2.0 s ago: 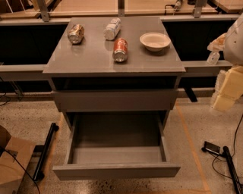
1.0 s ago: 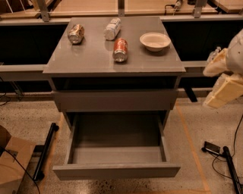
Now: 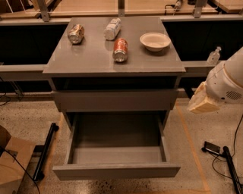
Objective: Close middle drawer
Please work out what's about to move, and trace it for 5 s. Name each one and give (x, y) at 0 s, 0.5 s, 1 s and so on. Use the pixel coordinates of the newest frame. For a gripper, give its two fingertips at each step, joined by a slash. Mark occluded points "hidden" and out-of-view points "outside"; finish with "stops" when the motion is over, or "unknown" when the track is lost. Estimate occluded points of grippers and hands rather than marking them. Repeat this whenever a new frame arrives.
grey middle drawer: (117, 149) (117, 149) (117, 149) (117, 149) (117, 149) (117, 146) (117, 144) (117, 143) (117, 138) (117, 134) (117, 131)
robot gripper: (189, 106)/(189, 110) (173, 129)/(173, 132) (163, 145)/(164, 149) (159, 157)/(159, 160) (158, 165)/(159, 168) (155, 172)/(156, 175) (152, 179)/(153, 181) (151, 176)/(152, 179) (148, 167)/(150, 170) (146, 158)/(148, 161) (145, 155)/(147, 158)

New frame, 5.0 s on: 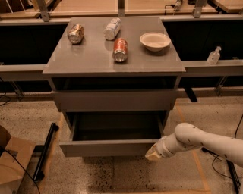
grey middle drawer: (117, 131) (117, 127) (117, 121) (117, 120) (117, 120) (117, 120) (117, 120) (117, 120) (117, 121) (117, 119) (117, 118)
robot gripper: (145, 155)/(147, 158) (141, 146)/(142, 149) (139, 144)/(141, 147) (134, 130)/(135, 133) (130, 121)/(131, 124) (129, 124)/(131, 127) (129, 127)/(131, 129) (128, 127)/(130, 130) (129, 128)/(130, 131) (128, 126)/(130, 129) (128, 125)/(130, 128)

